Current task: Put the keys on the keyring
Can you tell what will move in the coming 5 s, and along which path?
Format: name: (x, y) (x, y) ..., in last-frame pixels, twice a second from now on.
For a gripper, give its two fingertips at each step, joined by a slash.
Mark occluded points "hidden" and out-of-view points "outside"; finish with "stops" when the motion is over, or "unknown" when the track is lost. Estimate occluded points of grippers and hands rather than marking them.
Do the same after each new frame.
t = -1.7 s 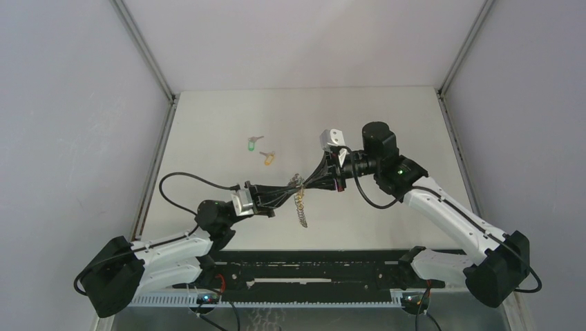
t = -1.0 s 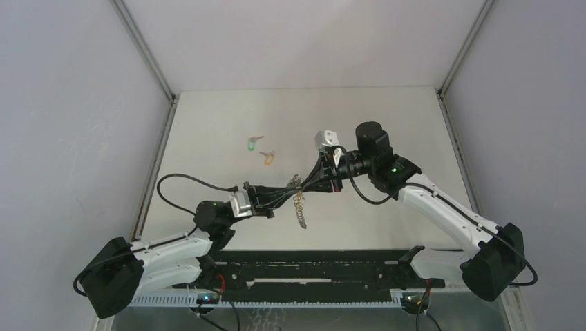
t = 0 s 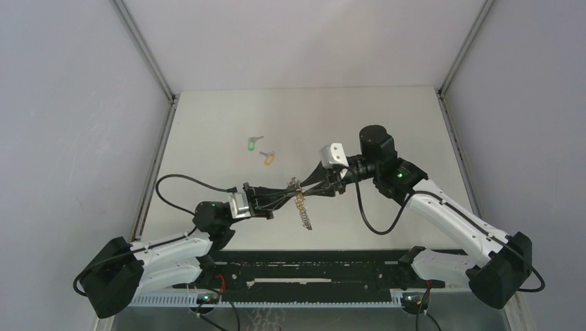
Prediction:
robot's right gripper: (301, 194)/(299, 187) (300, 191)/(300, 190) (303, 184)/(303, 183) (308, 190)/(308, 190) (307, 192)/(307, 191) (306, 193)/(306, 192) (310, 191)/(309, 185) (311, 188)/(311, 178) (305, 187)/(304, 185) (306, 186)/(306, 186) (301, 191)/(300, 188)

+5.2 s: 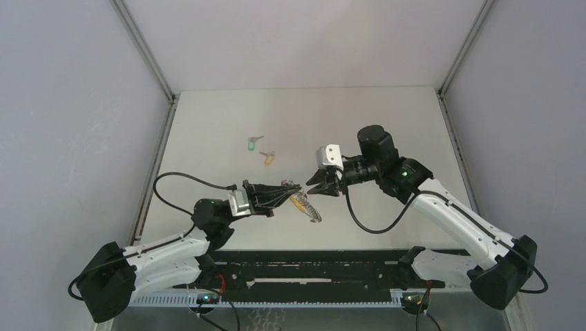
large keyring with yellow grip: (302, 201) (302, 202) (301, 201) (303, 199) (305, 189) (312, 191) (311, 195) (309, 196) (306, 195) (303, 188) (298, 188)
robot's left gripper: (300, 186)/(300, 186) (300, 188)/(300, 188) (301, 188)/(301, 188) (297, 186)/(298, 191) (292, 176)/(297, 190) (301, 175)/(305, 185) (305, 175)/(307, 181) (309, 180)/(310, 183) (310, 183)/(310, 183) (302, 175)/(302, 175) (296, 170)/(296, 170)
robot's right gripper: (307, 192)/(306, 185) (303, 189)/(302, 181) (301, 194)/(299, 187) (304, 187)/(303, 186) (309, 175)/(309, 174) (314, 177)/(314, 176) (313, 178)/(313, 178) (312, 181)/(311, 180) (312, 184)/(311, 182) (326, 176)/(327, 164) (312, 174)/(313, 162)

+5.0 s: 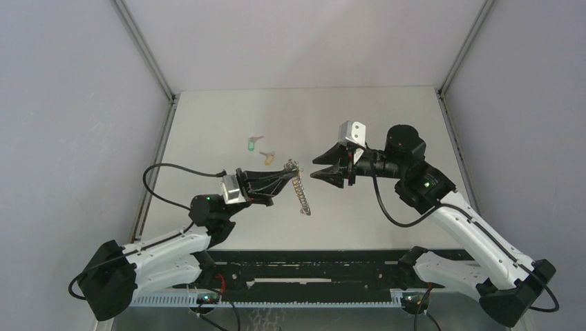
large keyring with yellow grip: (298, 187) (298, 191) (298, 193) (297, 194) (296, 195) (296, 196) (297, 196) (298, 196) (298, 198) (304, 189) (310, 194)
robot's left gripper: (296, 170)/(296, 170) (297, 174)/(297, 174) (297, 177)/(297, 177) (298, 178)/(298, 178) (298, 178)/(298, 178) (296, 177)/(296, 177) (294, 177)/(294, 177) (295, 179)/(295, 179) (295, 180)/(295, 180) (292, 175)/(295, 185) (301, 173)/(304, 185)
robot's right gripper: (311, 173)/(313, 161) (305, 171)/(306, 163) (302, 176)/(302, 172) (302, 180)/(302, 179) (304, 181)/(304, 180) (296, 183)/(296, 182) (307, 184)/(307, 174) (299, 183)/(298, 175) (296, 184)/(296, 182) (308, 173)/(308, 172) (312, 182)/(312, 181)

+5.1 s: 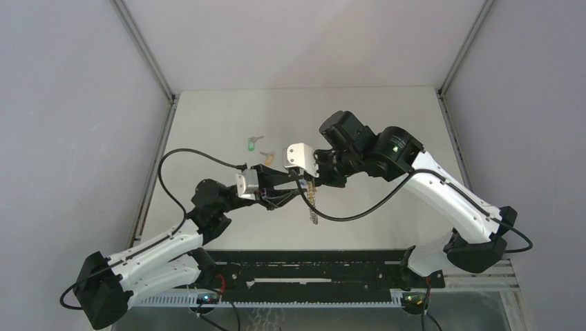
large keyring with yellow grip: (311, 197) (315, 199) (311, 204) (313, 203) (308, 199) (303, 196) (302, 196) (301, 196) (298, 197) stops
robot's left gripper: (304, 177)/(306, 188) (308, 179)/(310, 189) (311, 186)/(312, 189) (312, 188)/(312, 188) (308, 182)/(308, 182) (303, 179)/(303, 179) (303, 179)/(303, 179) (302, 180)/(302, 180) (301, 180)/(301, 180) (299, 180)/(299, 180) (295, 176)/(295, 176)
robot's right gripper: (315, 182)/(315, 181) (317, 185)/(316, 184) (315, 187)/(314, 186) (313, 189)/(313, 188) (323, 189)/(323, 178) (316, 184)/(316, 173) (308, 182)/(308, 173) (308, 177)/(308, 176) (305, 182)/(305, 181) (298, 185)/(298, 184) (308, 181)/(308, 172)

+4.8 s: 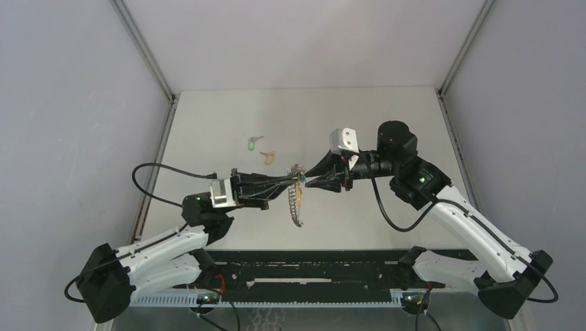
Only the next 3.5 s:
large keyring with yellow grip: (296, 195) (298, 193) (299, 196) (301, 200) (318, 196) (329, 194) stops
robot's left gripper: (295, 177)/(295, 177) (296, 175)/(296, 175) (297, 178)/(297, 178) (300, 185)/(300, 185) (316, 177)/(316, 177) (323, 171)/(328, 175) (270, 138)/(290, 143) (188, 152)/(218, 148)
robot's right gripper: (305, 184)/(304, 176) (310, 179)/(311, 166) (306, 189)/(308, 176) (313, 187)/(318, 175) (335, 176)/(347, 163) (353, 172)/(370, 161) (363, 170)/(393, 160) (388, 164)/(421, 162)

